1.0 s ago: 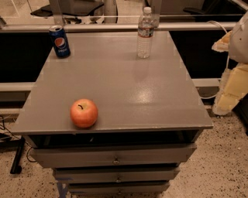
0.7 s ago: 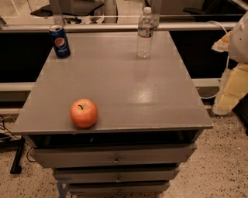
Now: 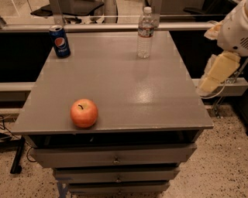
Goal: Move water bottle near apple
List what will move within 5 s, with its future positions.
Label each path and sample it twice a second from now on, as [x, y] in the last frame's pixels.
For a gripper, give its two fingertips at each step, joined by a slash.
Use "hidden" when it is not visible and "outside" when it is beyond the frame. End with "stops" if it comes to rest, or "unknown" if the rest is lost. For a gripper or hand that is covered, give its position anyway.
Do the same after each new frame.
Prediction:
clear plastic water bottle: [145, 34] [145, 34] [145, 34] [145, 34] [145, 34] [144, 33] [145, 34] [148, 34] [148, 38] [135, 43] [112, 50]
robot gripper with yellow fingers: [200, 94]/[205, 35] [180, 68]/[197, 24] [162, 50]/[187, 20] [147, 43]/[169, 21] [134, 38]/[151, 21] [132, 35]/[144, 23] [133, 32]/[141, 24] [138, 31]/[145, 23] [138, 35]/[144, 27] [125, 40]/[131, 31] [102, 48]/[108, 38]

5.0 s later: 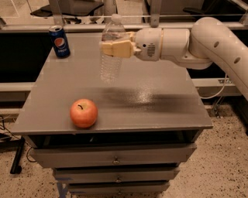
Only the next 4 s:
clear plastic water bottle: [112, 50] [102, 61] [96, 70] [95, 77] [94, 80] [94, 82] [94, 79] [95, 80] [96, 80]
robot gripper with yellow fingers: [102, 48]/[108, 38] [90, 60]/[98, 47] [83, 70]/[92, 56] [82, 78]/[91, 62] [82, 84]/[91, 64] [81, 88]/[91, 63] [87, 99]/[95, 58] [99, 97]/[104, 55] [127, 85]/[128, 44]

